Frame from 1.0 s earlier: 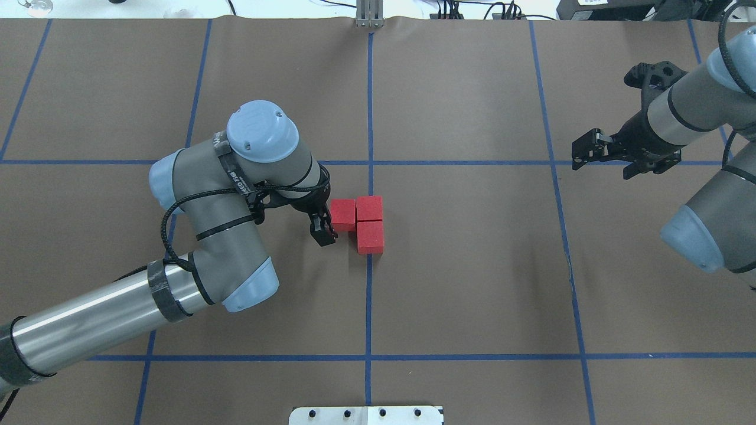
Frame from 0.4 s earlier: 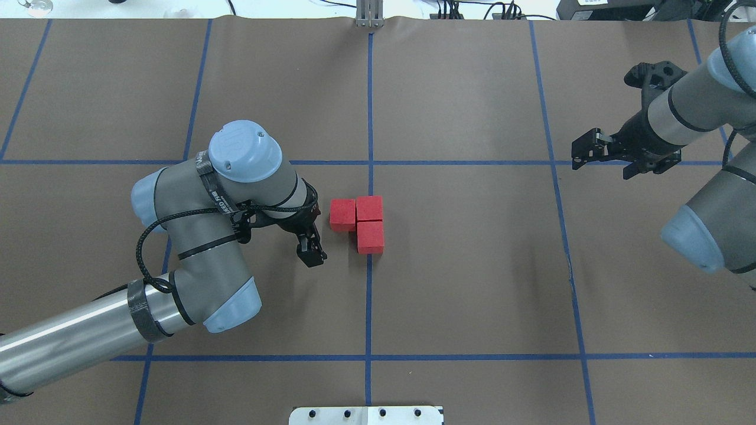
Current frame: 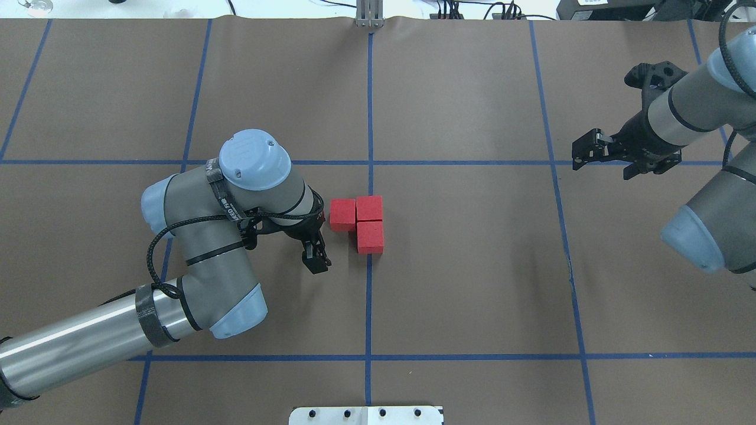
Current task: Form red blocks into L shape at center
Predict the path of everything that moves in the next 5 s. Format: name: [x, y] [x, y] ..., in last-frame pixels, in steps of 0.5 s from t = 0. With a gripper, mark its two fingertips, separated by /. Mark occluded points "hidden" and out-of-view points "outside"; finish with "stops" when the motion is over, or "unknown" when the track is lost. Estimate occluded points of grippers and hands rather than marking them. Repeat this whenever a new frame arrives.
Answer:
robot's left gripper: [327, 264]/[322, 223] [331, 264]/[326, 223] [332, 263]/[327, 223] [332, 263]/[328, 222] [322, 262]/[322, 220] [245, 264]/[265, 220] [114, 245]/[156, 214] outside/[31, 189] outside outside outside
robot's right gripper: [576, 167]/[622, 175] [576, 167]/[623, 175] [576, 167]/[623, 175] [576, 167]/[623, 175] [576, 167]/[623, 175] [587, 162]/[634, 169] [630, 152]/[677, 157] [695, 142]/[741, 143] [753, 142]/outside outside outside

